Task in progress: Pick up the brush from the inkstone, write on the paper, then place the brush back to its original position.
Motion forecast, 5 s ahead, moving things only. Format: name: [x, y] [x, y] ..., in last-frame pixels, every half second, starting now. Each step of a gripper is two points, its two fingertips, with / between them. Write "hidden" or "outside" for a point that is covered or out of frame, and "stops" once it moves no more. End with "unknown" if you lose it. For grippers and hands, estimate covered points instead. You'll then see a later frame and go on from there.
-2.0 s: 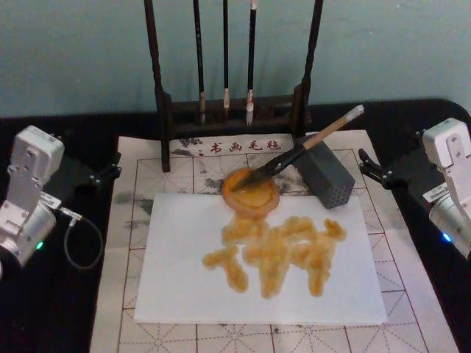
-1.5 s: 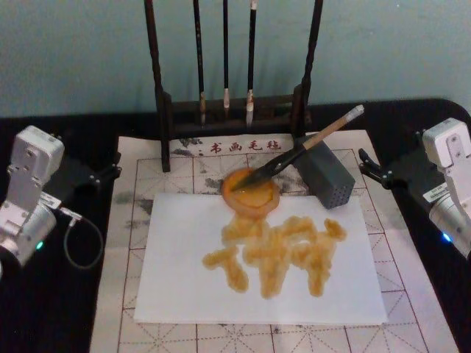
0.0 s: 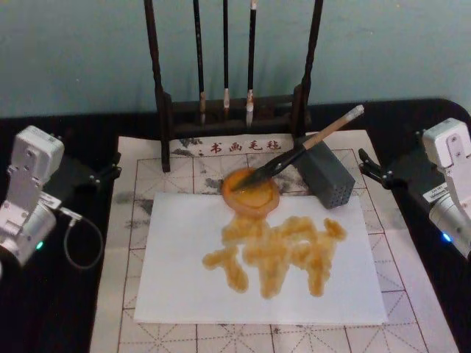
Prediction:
robot's right gripper: [363, 150]/[404, 126] [363, 150]/[404, 126] [359, 147]/[400, 129] [350, 137]/[382, 137] [341, 125]/[364, 141] [333, 116]/[353, 138] [328, 113]/[347, 136] [323, 109]/[342, 132] [322, 108]/[341, 131] [324, 111]/[339, 129] [329, 117]/[335, 124]

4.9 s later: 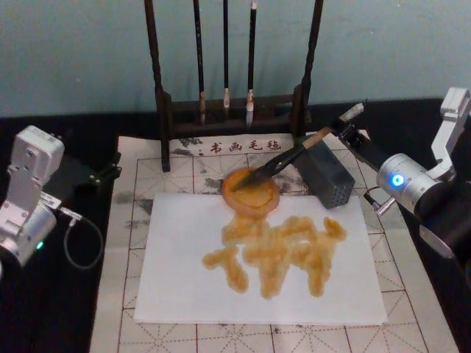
large calligraphy brush with wooden handle: [294, 150] [295, 150] [295, 144] [296, 138] [294, 134] [295, 128] [302, 121] [305, 115] [307, 109] [309, 118] [317, 143]
robot's right gripper: [328, 115]/[336, 125] [331, 119]/[335, 123] [332, 115]/[335, 119] [329, 104]/[333, 108] [321, 100]/[326, 104] [323, 92]/[328, 95] [328, 85]/[334, 88] [333, 78]/[338, 81] [334, 70]/[340, 72] [333, 77]/[338, 78] [343, 101]/[348, 101]

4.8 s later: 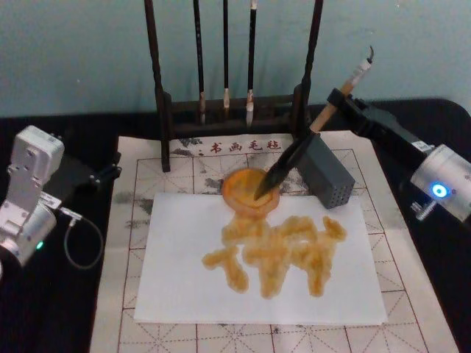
large calligraphy brush with wooden handle: [311, 133] [327, 159] [328, 186] [322, 208] [318, 225] [316, 233] [324, 233] [336, 232] [344, 221] [351, 210] [339, 151]
robot's right gripper: [336, 92]/[341, 92] [350, 118]/[356, 116] [352, 148]/[357, 144] [338, 169]/[342, 162] [334, 190]/[338, 183] [331, 197]/[335, 189] [339, 197]/[343, 190] [352, 197]/[356, 190] [364, 197]/[368, 189] [369, 177]/[374, 170] [367, 114]/[371, 111]

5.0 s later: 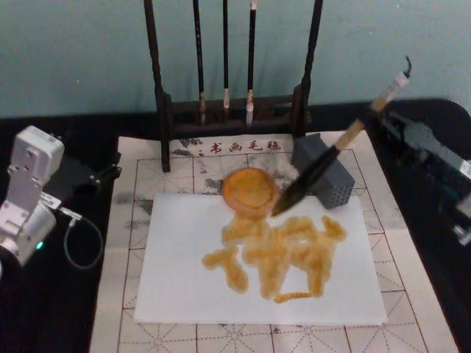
large calligraphy brush with wooden handle: [338, 147] [322, 125] [312, 127] [306, 135] [302, 140] [297, 143] [294, 146] stops
robot's right gripper: [366, 107]/[370, 105] [355, 83]/[359, 85] [348, 91]/[350, 95] [343, 104]/[346, 109] [337, 110]/[340, 115] [333, 112]/[336, 117] [329, 115]/[332, 120] [329, 116]/[332, 121] [326, 113]/[333, 124] [323, 107]/[336, 129] [324, 107]/[339, 132]

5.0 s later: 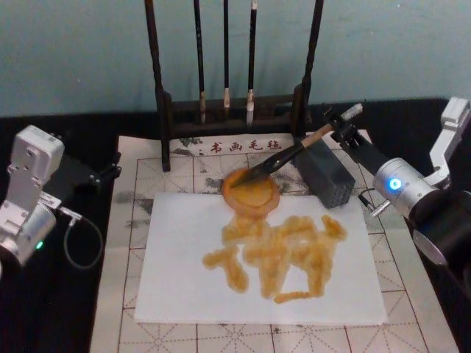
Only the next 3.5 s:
robot's right gripper: [323, 107]/[338, 131] [338, 115]/[353, 140] [326, 128]/[353, 140] [312, 151]/[352, 143] [310, 161]/[352, 146] stops

